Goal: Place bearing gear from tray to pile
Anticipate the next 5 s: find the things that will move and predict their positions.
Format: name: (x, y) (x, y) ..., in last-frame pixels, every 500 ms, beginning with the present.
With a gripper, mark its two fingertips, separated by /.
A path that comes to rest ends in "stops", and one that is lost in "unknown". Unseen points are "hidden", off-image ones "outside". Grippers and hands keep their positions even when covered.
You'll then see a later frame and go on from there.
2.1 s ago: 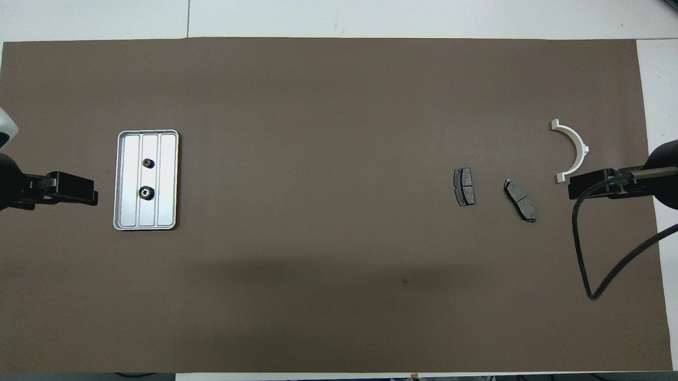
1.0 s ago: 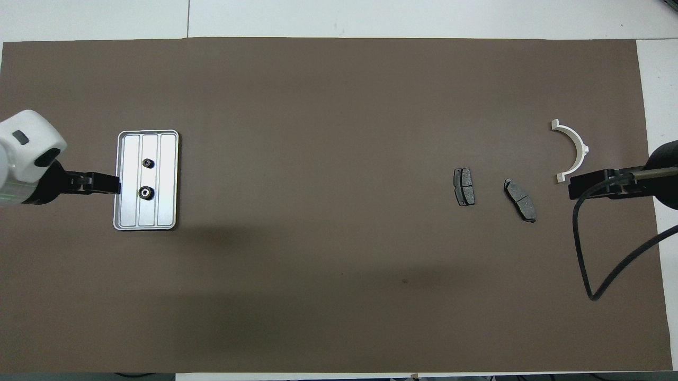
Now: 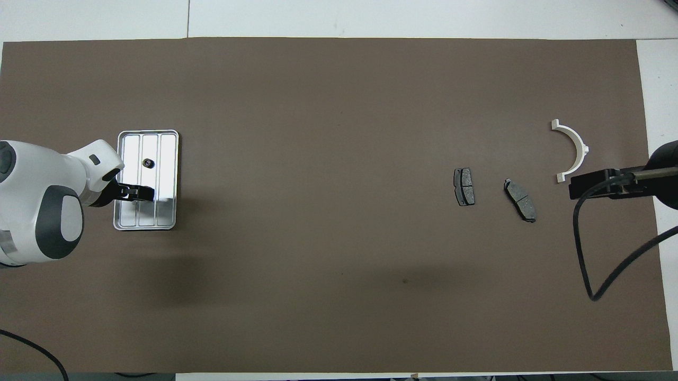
larger black bearing gear: (146, 193) (146, 193) (146, 193) (137, 182) (172, 164) hidden hidden hidden hidden (306, 190) (306, 190)
robot's left gripper: (148, 195)/(114, 193) (153, 194)/(119, 192) (156, 193)/(126, 191) (148, 188)/(134, 188) (144, 154)/(127, 155) (308, 190)/(293, 192) (316, 191)/(302, 193) (312, 189)/(299, 191) (314, 184)/(288, 188) (232, 152)/(190, 156) (131, 140)/(86, 139)
robot's right gripper: (638, 188)/(575, 191) (638, 188)/(575, 191) (623, 177)/(562, 180) (561, 161)/(511, 161) (521, 147)/(478, 146) (524, 145)/(482, 142) (526, 144)/(483, 142) (523, 145)/(480, 142) (480, 156)/(438, 150) (445, 169)/(405, 157) (390, 188)/(353, 174)

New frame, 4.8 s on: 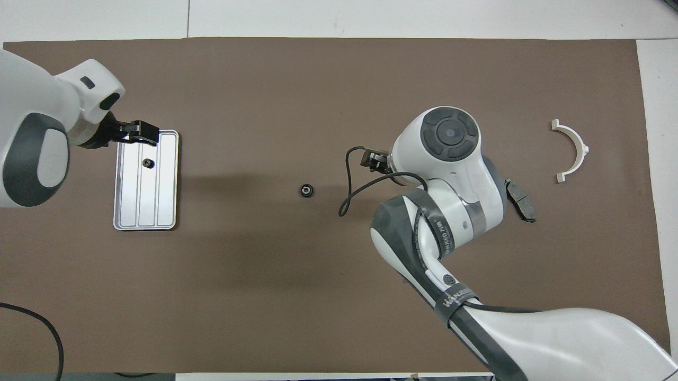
smaller black bearing gear: (148, 163) (148, 163) (148, 163) (148, 163) (148, 163) (147, 161) (132, 142) (159, 127) (308, 162) hidden hidden
robot's left gripper: (146, 140)/(100, 140) (152, 150)/(112, 149) (152, 167)/(117, 166) (156, 165)/(122, 163) (159, 164)/(127, 163) (154, 163)/(144, 162) (133, 146)/(123, 145) (161, 132)/(150, 133) (312, 185)/(301, 186) (329, 195)/(319, 197) (318, 189)/(308, 191)
robot's right gripper: (410, 182)/(372, 168) (348, 196)/(312, 181) (329, 193)/(295, 180) (328, 199)/(295, 187) (319, 193)/(295, 184) (313, 191)/(301, 186) (341, 176)/(328, 172) (475, 109)/(459, 110) (506, 115)/(492, 116) (502, 120)/(489, 121) (510, 121)/(481, 123)

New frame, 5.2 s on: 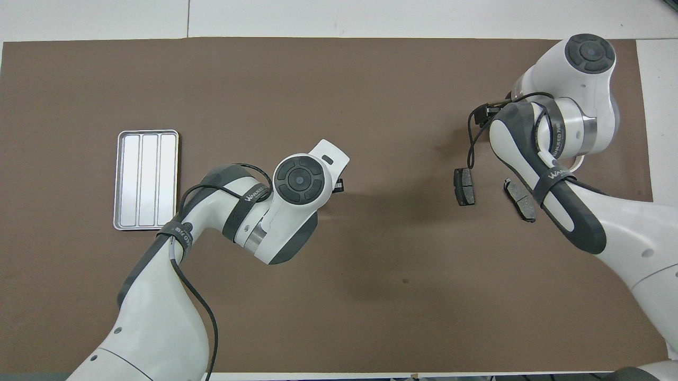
robot's left gripper: (317, 189)/(308, 190) (318, 189)/(308, 191) (319, 186)/(305, 188) (321, 175)/(286, 180) (142, 99)/(90, 107) (26, 141)/outside (36, 173)/outside (38, 179)/outside (51, 179)/outside stops
robot's right gripper: (520, 119)/(483, 122) (526, 114)/(482, 123) (528, 115)/(485, 123) (513, 119)/(469, 124) (427, 151)/(384, 145) (356, 186)/(318, 172) (330, 194)/(296, 180) (333, 193)/(299, 180) (329, 193)/(304, 183) (320, 188)/(312, 185) (350, 172)/(342, 169)

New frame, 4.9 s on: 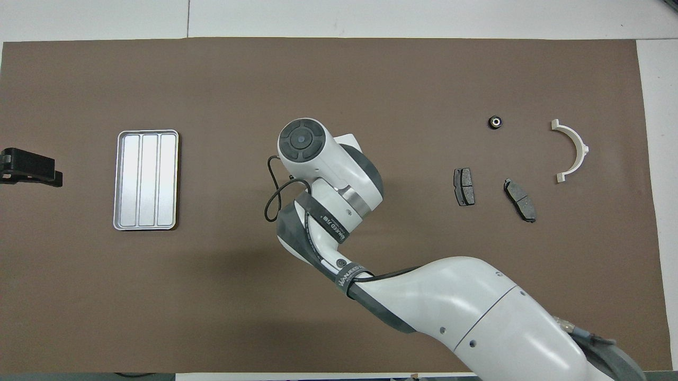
robot's left gripper: (54, 179)/outside (56, 180)/outside (57, 180)/outside (59, 180)/outside (59, 179)/outside (59, 179)/outside (59, 177)/outside (61, 177)/(1, 184) (60, 174)/(0, 181) (60, 173)/outside (66, 173)/(6, 179)
robot's right gripper: (334, 185)/(325, 182) (460, 118)/(450, 118) (475, 124)/(466, 124) (469, 125)/(460, 125) (483, 124)/(449, 124) (491, 120)/(455, 121) (500, 111)/(462, 111) (548, 122)/(501, 121) (604, 143)/(547, 150) (622, 182)/(562, 189) (619, 183)/(561, 190)

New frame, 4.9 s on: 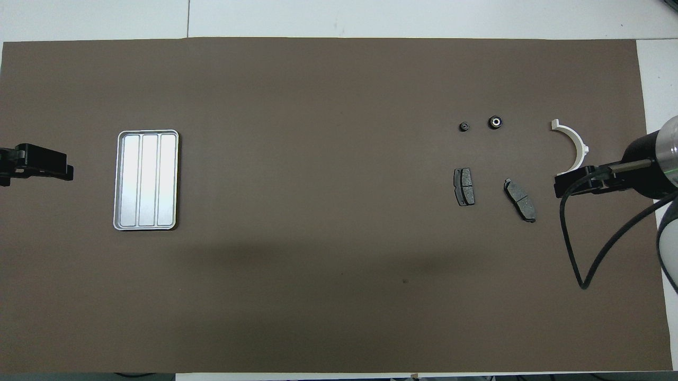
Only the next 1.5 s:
robot's right gripper: (618, 183)/(560, 190) (620, 180)/(561, 187) (625, 175)/(566, 182) (629, 170)/(569, 177)

